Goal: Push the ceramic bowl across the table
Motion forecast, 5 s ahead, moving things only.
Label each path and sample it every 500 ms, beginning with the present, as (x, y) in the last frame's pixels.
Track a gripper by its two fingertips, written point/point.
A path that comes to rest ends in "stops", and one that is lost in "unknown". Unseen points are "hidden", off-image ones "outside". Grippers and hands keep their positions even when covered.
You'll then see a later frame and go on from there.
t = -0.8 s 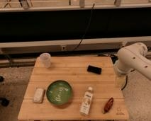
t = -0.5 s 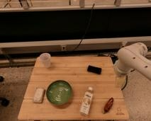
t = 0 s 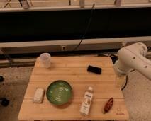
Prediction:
robot's right gripper: (117, 87)/(112, 70) (117, 87)/(112, 70) (113, 86)/(109, 70) (108, 86)/(103, 69) (101, 87)/(96, 71) (94, 90)/(89, 74) (92, 91)/(86, 76) (91, 92)/(85, 77) (91, 93)/(85, 78) (91, 94)/(85, 79) (91, 94)/(85, 81)

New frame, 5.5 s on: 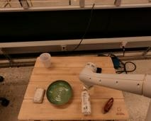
green ceramic bowl: (59, 93) (59, 93) (59, 93) (59, 93) (59, 93) (59, 93) (59, 93) (59, 93) (57, 94) (54, 95) (50, 97)
beige rectangular sponge: (39, 96) (39, 96) (39, 96) (39, 96) (39, 96) (39, 96) (39, 96) (39, 96) (39, 96) (38, 96) (35, 96)
robot's right gripper: (90, 94)/(85, 83) (88, 90)/(86, 87) (87, 88)/(86, 87) (87, 89)/(86, 88) (85, 89)/(85, 88) (81, 89)/(81, 88) (79, 90)/(78, 89) (76, 90)/(76, 89) (72, 91)/(71, 90) (69, 92)/(68, 91) (66, 93)/(65, 93)

